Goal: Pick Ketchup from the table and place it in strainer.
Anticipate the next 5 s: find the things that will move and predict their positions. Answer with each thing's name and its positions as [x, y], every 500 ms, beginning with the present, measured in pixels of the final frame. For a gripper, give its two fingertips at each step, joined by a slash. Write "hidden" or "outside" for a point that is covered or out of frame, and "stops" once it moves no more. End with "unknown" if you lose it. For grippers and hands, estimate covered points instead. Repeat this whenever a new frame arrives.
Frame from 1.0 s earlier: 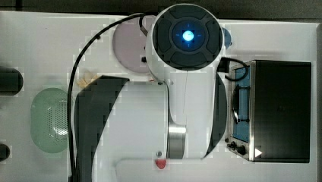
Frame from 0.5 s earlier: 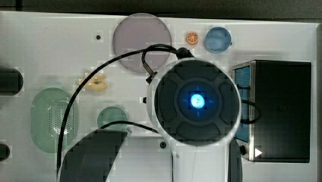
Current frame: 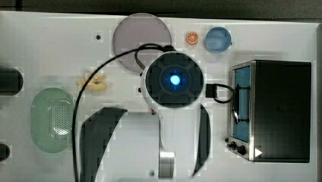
red ketchup bottle: [154, 100] hidden [154, 100] [154, 100] [156, 99] [156, 97] [146, 93] [128, 88] [89, 104] [54, 118] [56, 116]
gripper: [175, 107]/[152, 85] [176, 114]/[151, 107] [176, 107]/[152, 108] [172, 107]/[151, 110] [169, 109]/[149, 113] [166, 106]/[151, 109] [170, 110]/[154, 113] [149, 95]/[129, 99] [95, 113]/[75, 115] [57, 128]/[37, 129] [59, 130]/[38, 129]

